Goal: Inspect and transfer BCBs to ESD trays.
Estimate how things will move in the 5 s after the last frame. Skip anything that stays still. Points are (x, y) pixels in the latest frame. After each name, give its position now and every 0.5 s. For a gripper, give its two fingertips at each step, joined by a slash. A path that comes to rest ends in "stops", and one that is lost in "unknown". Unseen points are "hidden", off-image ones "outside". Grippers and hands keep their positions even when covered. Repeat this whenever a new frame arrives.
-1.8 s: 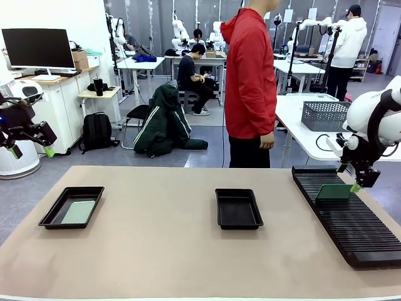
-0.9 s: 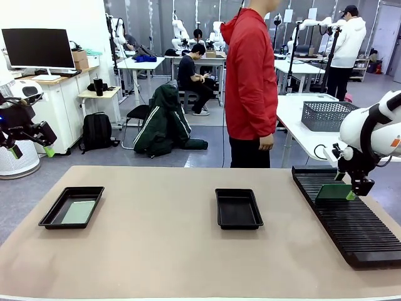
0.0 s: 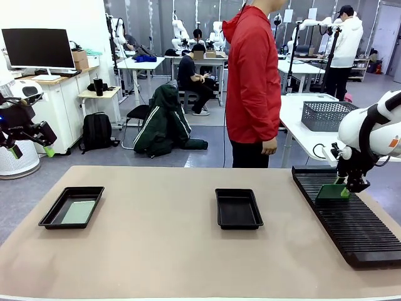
green circuit board: (333, 193) (333, 193) (334, 193) (334, 193) (335, 191) (346, 170) (360, 144) (369, 122) (372, 112) stops
robot's right gripper: (337, 186)/(342, 195) (337, 188)/(339, 192) (338, 190)/(338, 190) (338, 190)/(338, 190) (338, 190)/(338, 190) (346, 172)/(346, 173) (363, 142)/(363, 143) (371, 118)/(371, 118) (373, 110)/(373, 110) stops

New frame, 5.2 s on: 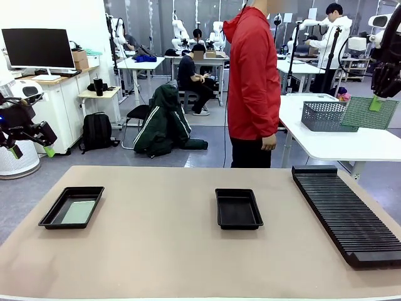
green circuit board: (369, 113) (340, 120) (308, 137) (278, 158) (253, 177) (245, 192) (240, 201) (237, 205) (235, 208) stops
robot's right gripper: (370, 111)/(370, 111) (344, 117)/(344, 117) (310, 137)/(309, 137) (278, 157)/(278, 157) (254, 176)/(254, 176) (246, 196)/(246, 195) (241, 201)/(240, 201) (237, 207)/(237, 206) (237, 208)/(237, 208) stops

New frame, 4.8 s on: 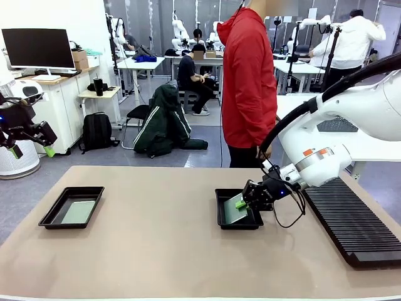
robot's left gripper: (50, 156)/(22, 157) (50, 156)/(22, 157) (50, 156)/(22, 157) (50, 156)/(22, 157) (50, 156)/(22, 157) (50, 156)/(22, 157) (50, 156)/(22, 157) (50, 156)/(22, 157) (50, 156)/(22, 157) (54, 156)/(25, 156) (95, 161)/(65, 161)
robot's right gripper: (238, 209)/(236, 206) (240, 211)/(232, 204) (245, 210)/(232, 202) (258, 205)/(236, 196) (270, 198)/(245, 190) (278, 193)/(252, 187) (279, 192)/(253, 186) (279, 192)/(253, 186) (279, 192)/(253, 186) (280, 191)/(254, 184) (297, 185)/(272, 173)

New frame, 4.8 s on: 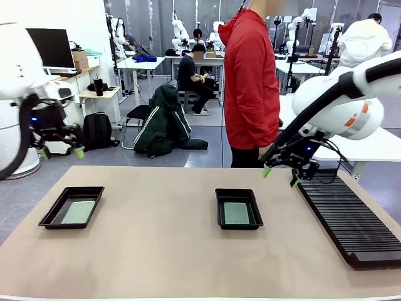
robot's left gripper: (77, 158)/(48, 158) (118, 169)/(87, 169) (160, 184)/(128, 184) (198, 191)/(167, 192) (223, 199)/(193, 198) (235, 204)/(207, 203) (235, 208)/(208, 206) (232, 211)/(207, 209) (221, 211)/(218, 211) stops
robot's right gripper: (289, 186)/(264, 177) (307, 184)/(283, 170) (320, 186)/(299, 170) (329, 190)/(309, 173) stops

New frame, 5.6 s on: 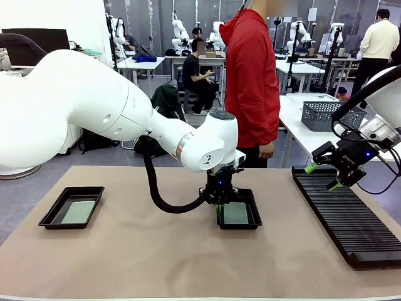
green circuit board: (236, 213) (235, 212) (234, 210) (227, 202) (219, 195) (212, 187) (183, 188) (155, 189) (141, 198) (133, 208) (130, 213)
black ESD tray: (237, 209) (237, 208) (237, 206) (227, 198) (218, 190) (209, 182) (180, 183) (150, 184) (136, 193) (128, 203) (125, 208)
robot's left gripper: (221, 211)/(220, 211) (221, 211)/(220, 211) (221, 208)/(220, 208) (215, 197)/(215, 197) (212, 191)/(211, 191) (194, 184)/(193, 184) (164, 178)/(163, 178) (135, 184)/(134, 184) (120, 194)/(120, 194) (112, 204)/(111, 205) (108, 210)/(107, 210)

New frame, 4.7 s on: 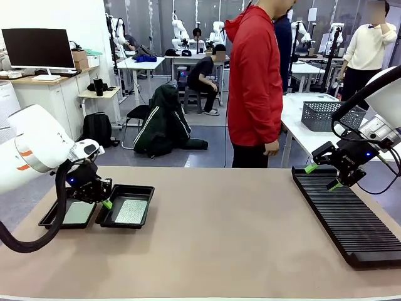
robot's left gripper: (110, 208)/(109, 208) (108, 211)/(107, 212) (107, 214)/(106, 214) (109, 214)/(106, 215) (111, 212)/(105, 213) (113, 204)/(101, 206) (115, 194)/(94, 196) (113, 183)/(85, 183) (111, 176)/(82, 174) stops

